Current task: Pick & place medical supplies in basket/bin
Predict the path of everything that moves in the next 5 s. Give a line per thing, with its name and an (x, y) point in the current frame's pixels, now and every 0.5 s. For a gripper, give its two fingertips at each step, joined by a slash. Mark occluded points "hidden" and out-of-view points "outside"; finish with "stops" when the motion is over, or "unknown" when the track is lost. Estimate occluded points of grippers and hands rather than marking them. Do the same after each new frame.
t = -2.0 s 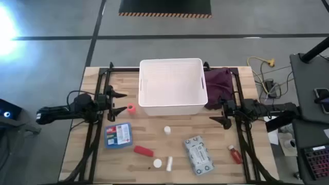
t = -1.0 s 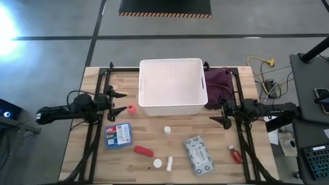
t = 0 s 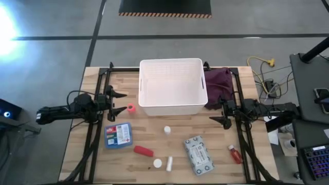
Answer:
robot's left gripper: (128, 97)/(129, 107) (128, 97)/(129, 107) (128, 97)/(129, 107) (128, 97)/(129, 107) (128, 97)/(129, 107) (128, 97)/(129, 107) (128, 97)/(129, 107) (127, 94)/(124, 97) (125, 90)/(121, 91) (127, 90)/(125, 91) (118, 93)/(125, 97)
robot's right gripper: (209, 118)/(207, 107) (209, 118)/(207, 107) (209, 118)/(207, 107) (209, 118)/(207, 107) (209, 118)/(207, 107) (209, 118)/(207, 107) (209, 118)/(207, 107) (216, 111)/(212, 101) (226, 87)/(223, 82) (229, 85)/(223, 82) (211, 90)/(215, 90)

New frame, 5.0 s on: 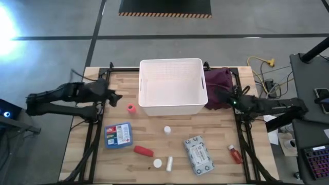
pink bandage roll: (132, 108) (132, 108) (132, 109) (132, 109) (132, 109) (132, 105) (133, 100) (140, 90) (147, 79) (152, 86) (155, 95)
robot's left gripper: (118, 93)/(125, 97) (120, 99)/(127, 105) (125, 100)/(130, 107) (128, 99)/(133, 105) (129, 103)/(132, 106) (132, 99)/(132, 99) (131, 97)/(131, 98) (128, 75)/(129, 76) (145, 73)/(146, 74) (142, 69)/(146, 75) (125, 89)/(127, 96)
robot's right gripper: (211, 90)/(215, 90) (219, 91)/(227, 90) stops

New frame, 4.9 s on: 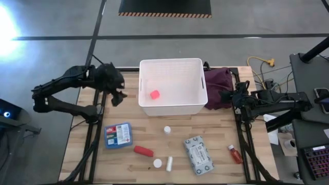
red medicine bottle with white cap: (235, 155) (235, 155) (235, 155) (235, 155) (235, 155) (231, 154) (223, 154) (209, 146) (191, 103) (174, 89) (165, 90)
robot's left gripper: (124, 88)/(127, 95) (125, 90)/(127, 96) (125, 106)/(127, 112) (128, 108)/(131, 114) (125, 108)/(127, 115) (124, 106)/(126, 113) (124, 106)/(126, 112) (124, 105)/(127, 111) (124, 105)/(127, 111) (122, 105)/(125, 111) (127, 112)/(128, 118)
robot's right gripper: (218, 92)/(227, 92) (218, 94)/(226, 93) (215, 117)/(221, 113) (222, 137)/(231, 133) (227, 156)/(236, 150) (227, 155)/(236, 148) (230, 153)/(233, 150) (204, 142)/(206, 141) (187, 91)/(190, 88) (178, 84)/(186, 76) (193, 103)/(201, 92)

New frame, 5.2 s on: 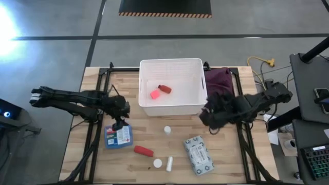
small white pill bottle: (167, 131) (167, 131) (167, 131) (168, 131) (168, 130) (168, 129) (178, 125) hidden hidden (164, 97) (151, 85)
robot's left gripper: (129, 118)/(129, 125) (144, 126)/(143, 134) (162, 127)/(163, 137) (165, 126)/(169, 135) (165, 125)/(169, 133) (168, 125)/(170, 131) (179, 121)/(181, 127) (160, 79)/(163, 84) (153, 72)/(157, 78) (147, 85)/(152, 95) (161, 132)/(165, 136)
robot's right gripper: (203, 110)/(213, 101) (215, 130)/(225, 123) (222, 140)/(231, 132) (224, 141)/(232, 132) (223, 140)/(232, 131) (223, 140)/(232, 131) (223, 139)/(232, 130) (214, 128)/(222, 119) (199, 121)/(206, 113) (205, 132)/(211, 123) (206, 155)/(211, 149)

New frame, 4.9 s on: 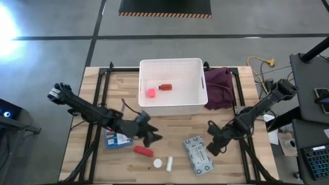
red medicine bottle with white cap: (164, 87) (164, 87) (164, 87) (164, 87) (164, 87) (164, 87) (164, 87) (163, 86) (161, 80) stops
grey patterned medical packet: (198, 155) (198, 155) (191, 158) (186, 158) (183, 153) (182, 139) (180, 99) (176, 79) (166, 91) stops
robot's left gripper: (159, 129)/(163, 135) (164, 139)/(169, 141) (169, 152)/(175, 155) (170, 151)/(176, 154) (172, 141)/(177, 145) (170, 133)/(174, 138) (139, 105)/(142, 110) (133, 111)/(137, 116) (114, 114)/(120, 118) (112, 129)/(115, 132) (104, 135)/(104, 135)
robot's right gripper: (209, 152)/(215, 145) (204, 153)/(208, 148) (195, 161)/(198, 155) (183, 160)/(185, 153) (181, 155)/(183, 148) (183, 148)/(183, 146) (183, 94)/(185, 91) (177, 80)/(182, 75) (183, 97)/(189, 87) (194, 124)/(198, 113) (194, 135)/(199, 125)

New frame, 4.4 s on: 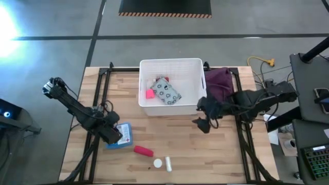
blue first aid kit: (118, 135) (123, 136) (128, 137) (140, 138) (150, 138) (150, 138) (153, 138) (158, 139) (162, 139) (162, 138) (163, 136)
long red bandage roll: (143, 151) (144, 152) (145, 153) (152, 157) (153, 159) stops
round white jar: (157, 163) (157, 163) (157, 163) (161, 168) (162, 171) stops
robot's left gripper: (112, 128)/(116, 132) (105, 135)/(105, 135) (104, 133)/(104, 133) (127, 136)/(127, 136) (135, 130)/(135, 130) (133, 132)/(133, 132) (140, 136)/(140, 136) (143, 137)/(143, 137) (150, 133)/(150, 133) (149, 131)/(149, 131) (150, 128)/(150, 128)
robot's right gripper: (193, 121)/(197, 111) (195, 133)/(199, 123) (193, 136)/(197, 126) (192, 136)/(196, 126) (188, 143)/(193, 135) (175, 150)/(181, 144) (165, 149)/(171, 146) (164, 147)/(170, 144) (163, 144)/(169, 140) (162, 141)/(167, 136) (165, 140)/(167, 136)

